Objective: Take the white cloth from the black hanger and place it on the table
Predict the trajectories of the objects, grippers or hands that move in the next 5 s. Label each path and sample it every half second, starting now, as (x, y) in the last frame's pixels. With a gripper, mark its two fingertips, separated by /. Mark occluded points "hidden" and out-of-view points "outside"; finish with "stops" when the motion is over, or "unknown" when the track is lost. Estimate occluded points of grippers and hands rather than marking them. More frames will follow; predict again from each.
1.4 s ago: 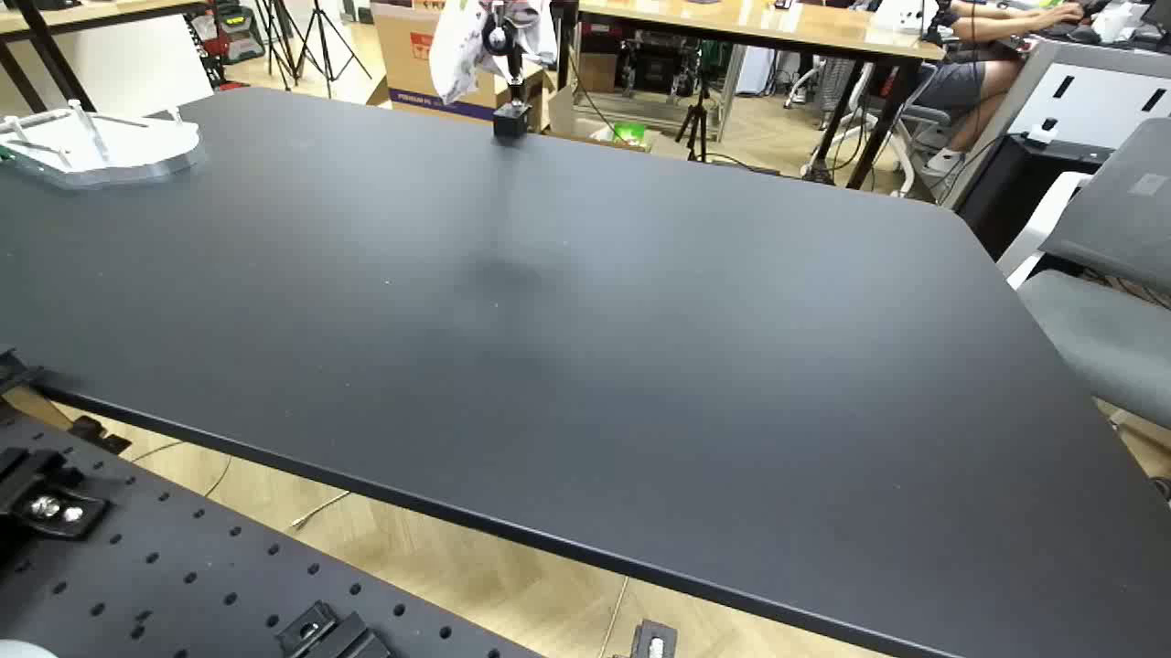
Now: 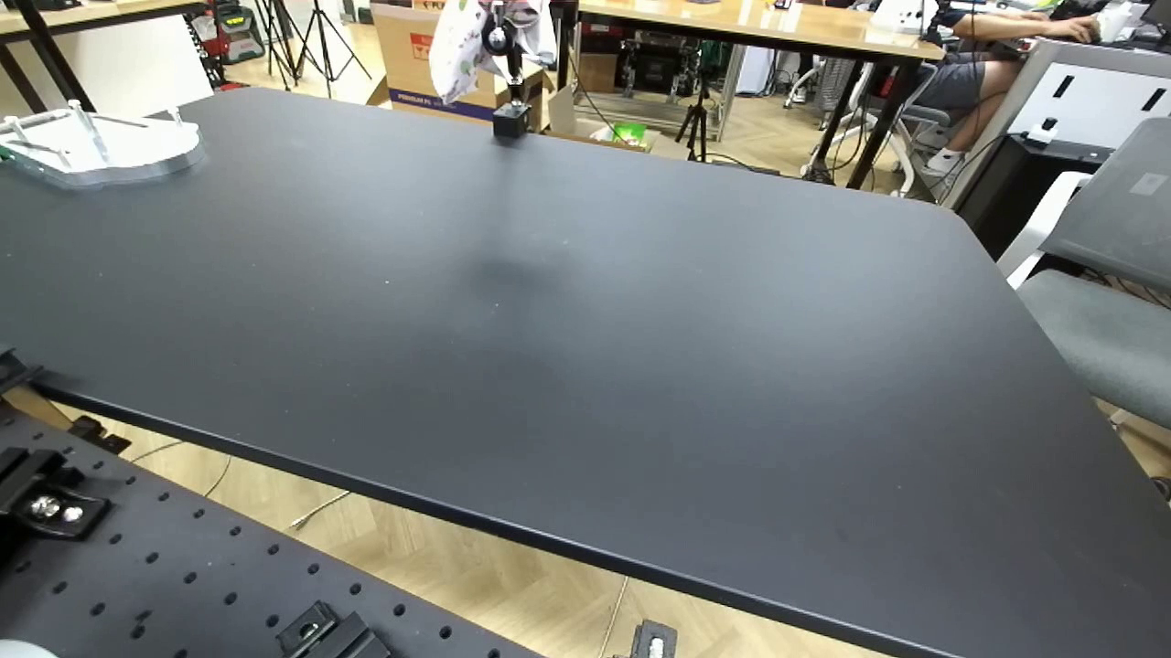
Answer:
white patterned cloth: (487, 37) (487, 37) (487, 37) (487, 37) (487, 37) (487, 37) (488, 37) (484, 34) (469, 26) (390, 29) (374, 78)

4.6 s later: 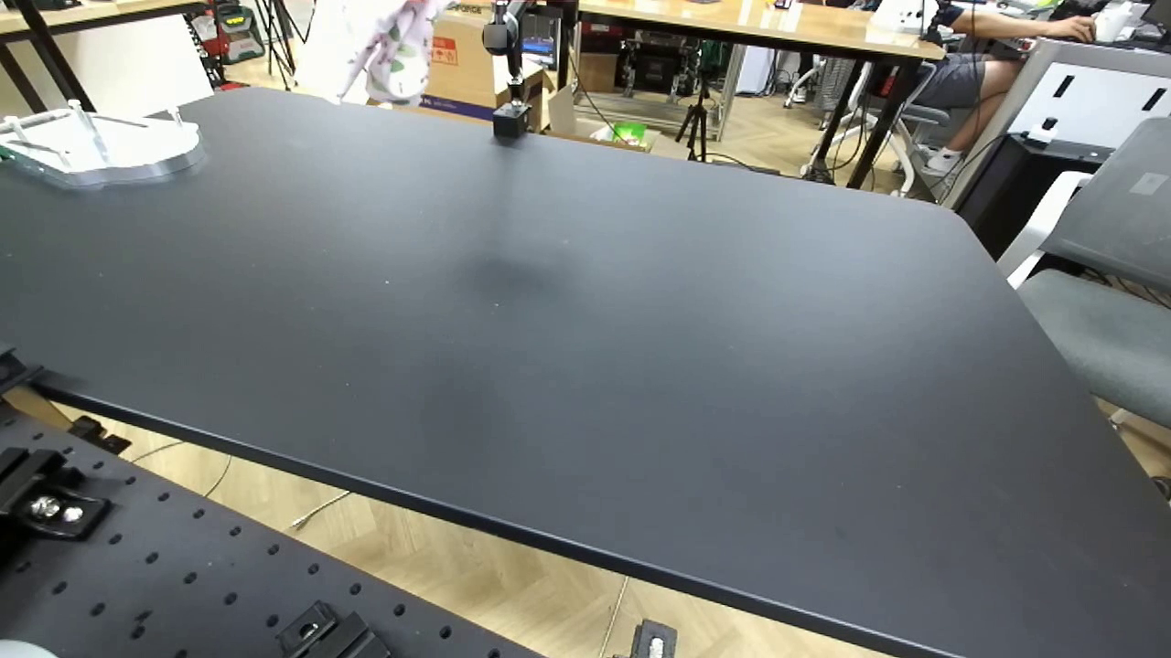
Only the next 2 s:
white patterned cloth: (370, 31) (375, 89) (392, 185) (399, 225) (399, 225)
black gripper: outside (362, 31)/(377, 31) (350, 81)/(383, 82) (330, 97)/(389, 101) (306, 88)/(393, 95)

